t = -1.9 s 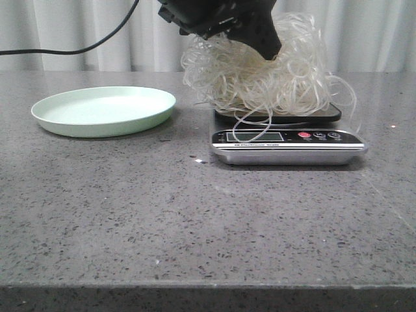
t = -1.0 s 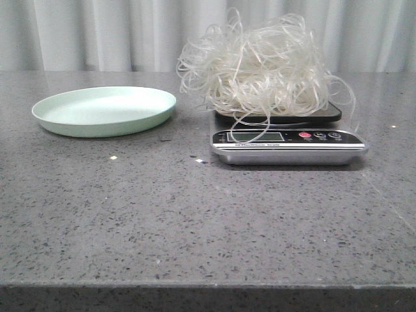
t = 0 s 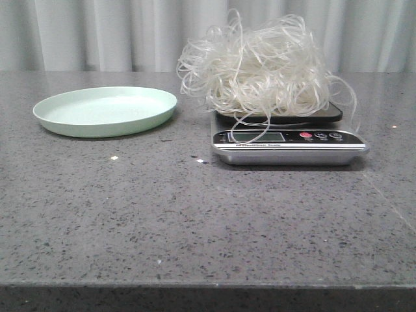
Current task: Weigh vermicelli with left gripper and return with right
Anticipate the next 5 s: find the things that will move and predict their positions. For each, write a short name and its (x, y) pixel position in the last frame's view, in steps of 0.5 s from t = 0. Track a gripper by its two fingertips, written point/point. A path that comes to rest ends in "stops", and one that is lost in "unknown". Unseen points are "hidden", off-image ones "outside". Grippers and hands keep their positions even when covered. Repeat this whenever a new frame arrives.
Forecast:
white vermicelli bundle: (257, 70) (257, 70) (257, 70) (257, 72) (257, 75) (257, 78) (257, 76) (260, 30) (146, 9) (112, 56) (106, 82)
right gripper: outside outside outside outside outside (252, 71)/(308, 68) (262, 67)/(293, 62) outside outside (107, 51)/(131, 46) (105, 50)/(130, 46)

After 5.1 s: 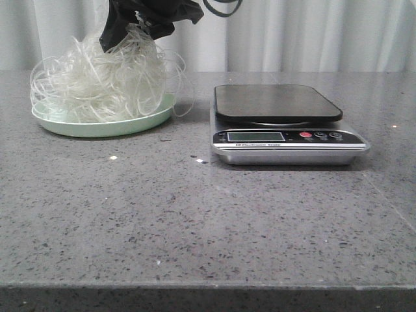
white vermicelli bundle: (106, 82) (108, 82) (115, 81) (143, 74) (146, 76) (146, 81) stops
right gripper: (105, 50)/(129, 46) (100, 50)/(137, 48) outside outside outside (90, 23)/(106, 28) (97, 39)/(129, 48) (157, 32)/(187, 35) outside outside outside

